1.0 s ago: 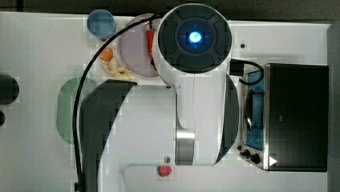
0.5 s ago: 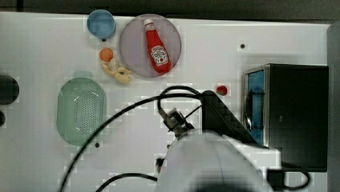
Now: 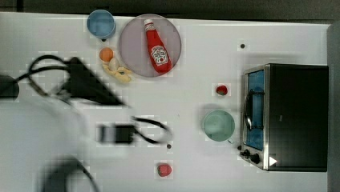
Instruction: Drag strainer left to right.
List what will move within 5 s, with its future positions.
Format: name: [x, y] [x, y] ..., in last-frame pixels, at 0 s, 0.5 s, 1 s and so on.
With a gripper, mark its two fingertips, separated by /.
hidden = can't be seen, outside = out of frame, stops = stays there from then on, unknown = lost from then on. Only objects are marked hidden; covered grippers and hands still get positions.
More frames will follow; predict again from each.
green oval strainer: hidden [82, 111] [82, 111] [82, 111] [82, 111] [84, 110] [101, 111] [119, 111] [141, 109] [161, 109] [179, 112]
gripper: [126, 127]/[96, 97] [74, 137]/[58, 114] [73, 131]/[67, 106] [80, 117]/[79, 94] [93, 130]/[92, 109] [102, 120]/[102, 98] [117, 122]/[119, 102] [137, 123]/[139, 102] [156, 119]/[157, 99] [176, 119]/[179, 98] [191, 125]/[192, 104]

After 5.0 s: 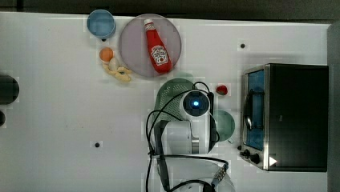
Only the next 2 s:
gripper: [190, 124]/[191, 103] [196, 124]/[197, 103] [203, 114]/[195, 90] [208, 111]/[193, 79] [201, 118]/[178, 83]

